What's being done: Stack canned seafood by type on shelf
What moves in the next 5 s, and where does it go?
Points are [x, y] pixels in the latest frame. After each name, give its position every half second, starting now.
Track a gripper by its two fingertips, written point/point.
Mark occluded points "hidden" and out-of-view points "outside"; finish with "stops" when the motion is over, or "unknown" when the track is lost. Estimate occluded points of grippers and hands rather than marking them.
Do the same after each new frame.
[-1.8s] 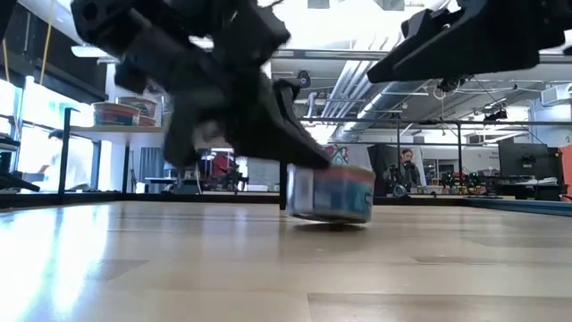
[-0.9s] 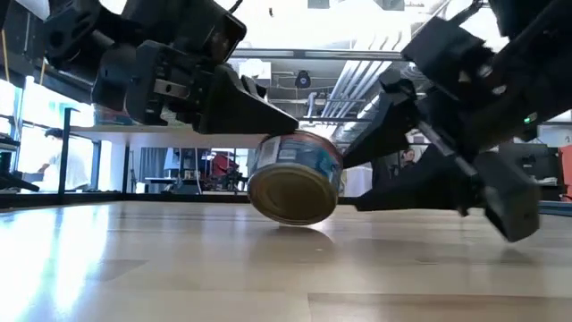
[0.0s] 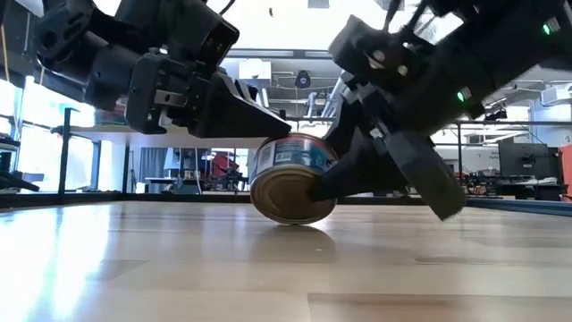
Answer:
blue and red seafood can: [294, 179] [298, 179] [285, 180] [279, 177] [259, 141] [251, 55] [253, 60] [267, 106] [272, 127] [270, 128] [256, 105]
robot's left gripper: [288, 138]/[288, 138] [267, 122]/[264, 125] [295, 139]/[286, 162] [289, 173]/[283, 187] [265, 141]/[259, 151] [258, 47]/[247, 43] [256, 46]/[243, 42] [269, 62]/[257, 65] [293, 99]/[282, 110] [286, 108]/[276, 116] [267, 76]/[254, 83]
robot's right gripper: [307, 191]/[304, 169] [306, 179]/[308, 169] [293, 179]/[297, 171] [290, 182]/[295, 172] [333, 195]/[339, 173] [258, 73]/[276, 72] [248, 65]/[259, 65] [281, 132]/[289, 129] [276, 140]/[284, 136] [279, 143]/[286, 139] [265, 110]/[275, 110]

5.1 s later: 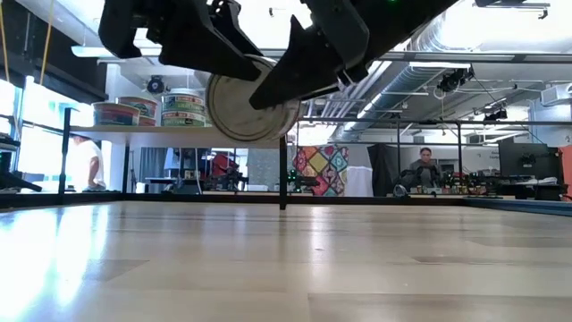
blue and red seafood can: [253, 99] [216, 135] [173, 88] [132, 67] [109, 73] [111, 85] [115, 89] [118, 93] stops
robot's left gripper: [265, 76]/[252, 82] [246, 99]/[228, 108] [197, 69]/[187, 86] [150, 50]/[144, 63] [125, 54]/[121, 68] [127, 75]/[122, 90] [136, 91]/[129, 105] [137, 93]/[127, 109] [136, 95]/[125, 112] [142, 80]/[133, 96] [149, 56]/[155, 66]
robot's right gripper: [259, 105]/[269, 106] [257, 125]/[267, 126] [319, 142]/[339, 129] [320, 136]/[341, 123] [319, 134]/[339, 122] [317, 133]/[338, 121] [317, 133]/[338, 121] [315, 131]/[336, 120] stops

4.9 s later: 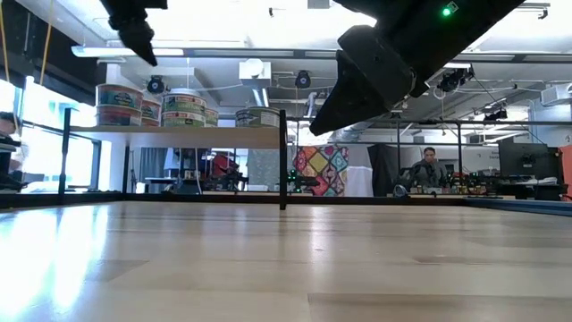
green albacore tuna can: hidden hidden hidden hidden hidden hidden hidden hidden [411, 216] [408, 216] [346, 217]
robot's left gripper: [148, 55]/[152, 66] [145, 96]/[146, 98] [140, 104]/[140, 104] [147, 88]/[147, 88] [186, 49]/[186, 49] [215, 38]/[215, 38] [223, 54]/[223, 54] [235, 71]/[235, 71] [233, 76]/[233, 76] [242, 138]/[242, 138] [289, 192]/[289, 192]
robot's right gripper: [313, 130]/[334, 119] [313, 132]/[334, 122] [313, 132]/[334, 122] [313, 130]/[334, 119] [419, 127]/[401, 131] outside outside outside [421, 165]/[421, 165] [456, 213]/[456, 213] [403, 214]/[403, 214]

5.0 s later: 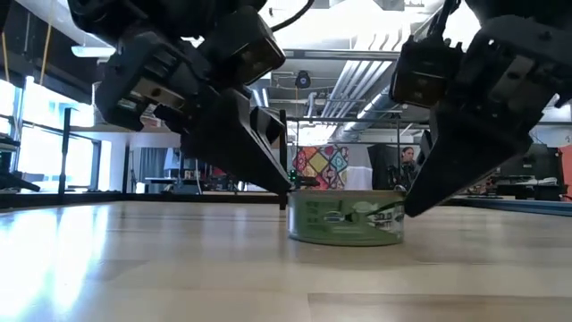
green albacore tuna can: [346, 217] [325, 213] [322, 212] [319, 212] [316, 211] [312, 200] [307, 191] [300, 182] [294, 173] [289, 173] [286, 175]
robot's left gripper: [289, 192]/[289, 192] [286, 182]/[286, 182] [293, 170]/[293, 170] [295, 179]/[295, 179] [290, 170]/[290, 170] [304, 167]/[286, 187] [295, 178]/[270, 207] [292, 179]/[268, 209] [294, 173]/[277, 199] [275, 177]/[265, 191] [277, 175]/[270, 188]
robot's right gripper: [403, 214]/[403, 214] [368, 193]/[368, 193] [368, 168]/[354, 173] [328, 199]/[314, 181] [327, 200]/[326, 198] [306, 174]/[306, 174] [301, 167]/[301, 167] [292, 161]/[292, 161] [283, 126]/[283, 126] [302, 101]/[301, 101] [309, 181]/[305, 159]

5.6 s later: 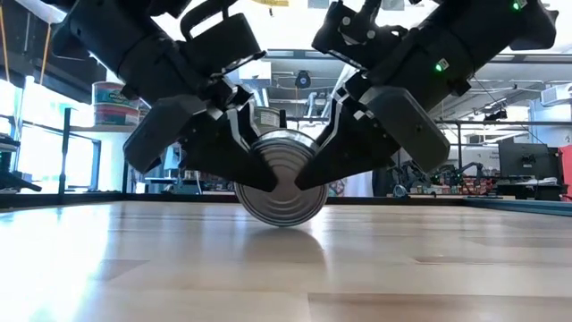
green albacore tuna can: [282, 178] [282, 179] [268, 165] [255, 141] [258, 117] [262, 92] [263, 94] [262, 95] [259, 98] stops
robot's left gripper: [280, 174]/[276, 187] [297, 153]/[292, 170] [294, 147]/[290, 159] [257, 91]/[254, 105] [259, 65]/[258, 76] [267, 81]/[267, 93] [266, 83]/[264, 103] [260, 77]/[256, 98] [249, 86]/[247, 106] [244, 81]/[242, 100] [240, 81]/[237, 99]
robot's right gripper: [299, 183]/[299, 173] [298, 186]/[301, 178] [300, 189]/[303, 178] [356, 166]/[363, 154] [355, 142]/[366, 131] stops

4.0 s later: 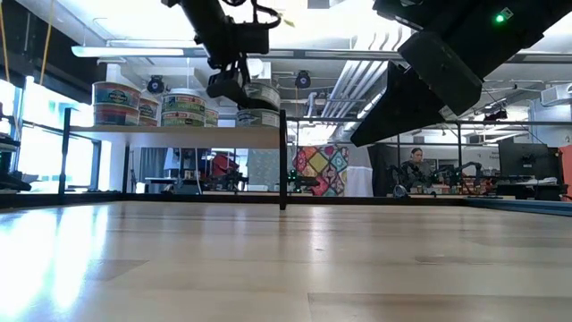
robot's left gripper: [249, 86]/[247, 106] [244, 81]/[242, 100] [240, 81]/[237, 99] [210, 54]/[211, 57] [201, 50]/[194, 32] [173, 54]/[163, 34] [165, 67]/[153, 49] [149, 78]/[136, 62] [145, 82]/[129, 68] [136, 73]/[135, 72] [135, 73]/[135, 72]
robot's right gripper: [353, 141]/[364, 130] [352, 140]/[364, 130] [352, 140]/[364, 130] [436, 164]/[431, 150] [446, 125]/[441, 130] [458, 59]/[455, 64] [447, 52]/[447, 52] [454, 57]/[453, 57] [455, 64]/[455, 64] [455, 66]/[455, 66] [462, 77]/[462, 77]

